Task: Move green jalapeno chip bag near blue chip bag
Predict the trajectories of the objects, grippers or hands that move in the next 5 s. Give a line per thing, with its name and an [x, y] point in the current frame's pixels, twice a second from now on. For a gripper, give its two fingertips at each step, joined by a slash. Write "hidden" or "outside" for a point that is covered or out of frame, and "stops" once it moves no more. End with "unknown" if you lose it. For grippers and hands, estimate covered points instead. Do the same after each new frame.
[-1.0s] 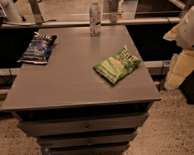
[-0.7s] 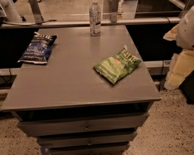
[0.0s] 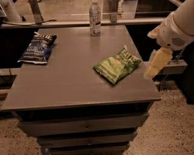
green jalapeno chip bag: [118, 65] [118, 65] [118, 65] [117, 64] [116, 61] [115, 58] [112, 54] [102, 48] [91, 41] [81, 39] [71, 40]
robot gripper: [147, 77]/[148, 35] [139, 73]/[140, 43] [131, 68]/[132, 51] [125, 64]/[126, 57] [126, 59]/[125, 60] [126, 53]/[124, 53] [123, 48]/[122, 48] [112, 41]/[111, 42] [97, 32]/[96, 34] [85, 30]/[85, 32] [74, 31]/[75, 33]

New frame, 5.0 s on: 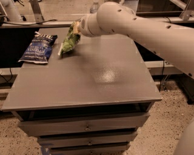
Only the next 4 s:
green jalapeno chip bag: [71, 40] [63, 43] [58, 47] [57, 50] [59, 52] [62, 54] stops
blue chip bag: [38, 49] [37, 49] [35, 49] stops
robot gripper: [74, 31]/[75, 33] [66, 35]/[67, 36] [61, 40]/[62, 41] [61, 44]/[62, 45] [65, 47]/[65, 47] [58, 45]/[63, 41] [64, 48]/[72, 43] [81, 53]/[87, 49] [104, 59]/[109, 56]

